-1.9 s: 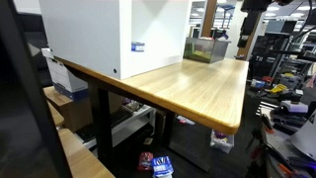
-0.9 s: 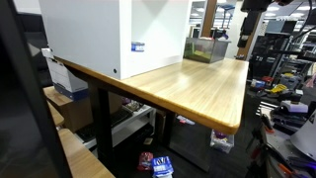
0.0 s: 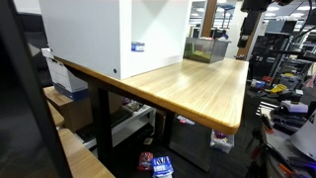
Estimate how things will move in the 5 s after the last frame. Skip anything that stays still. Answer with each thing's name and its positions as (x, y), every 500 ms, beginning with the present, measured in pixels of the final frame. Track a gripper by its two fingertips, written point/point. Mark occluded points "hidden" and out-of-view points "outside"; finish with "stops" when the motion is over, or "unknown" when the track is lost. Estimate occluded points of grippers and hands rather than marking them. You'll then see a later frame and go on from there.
gripper: (240, 47)/(241, 48) (240, 47)/(241, 48) (240, 49)/(240, 50) (234, 51)/(235, 53) (229, 53)/(228, 55) (222, 54)/(221, 56) (214, 54)/(212, 56) (208, 53)/(206, 56) (201, 51)/(199, 54) (196, 48)/(193, 52) (193, 47)/(190, 51)

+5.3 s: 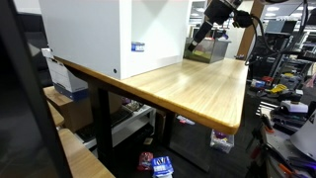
gripper: (193, 47)/(190, 51) (193, 47)/(190, 51) (193, 47)/(190, 51) (193, 47)/(190, 51) (192, 46)/(189, 50) (191, 46)/(188, 48) (189, 46)/(185, 49) (187, 45)/(182, 48) (185, 42)/(181, 44) stops

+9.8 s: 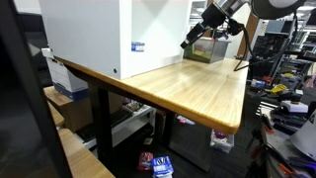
gripper: (188, 45)/(182, 48) (188, 45)/(182, 48) (188, 45)/(182, 47) (186, 47)/(180, 49) (183, 49)/(177, 51) (178, 47)/(171, 48) (172, 47)/(165, 48) (168, 48)/(160, 49) (163, 47)/(156, 49) (159, 47)/(151, 48) (154, 47)/(146, 48)

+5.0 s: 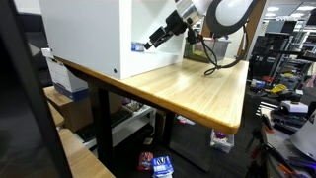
blue and white can: (138, 46) (138, 46) (138, 46) (137, 46) (137, 46) (137, 46) (134, 47) (131, 47) stops
gripper: (154, 47)/(146, 48) (152, 47)/(143, 48) (150, 49)/(142, 51) (150, 48)/(141, 50) (150, 47)/(141, 49) (151, 48)/(143, 50) (147, 45)/(137, 47) (132, 41)/(121, 43) (128, 42)/(117, 44) (128, 39)/(117, 41) (129, 38)/(118, 39)

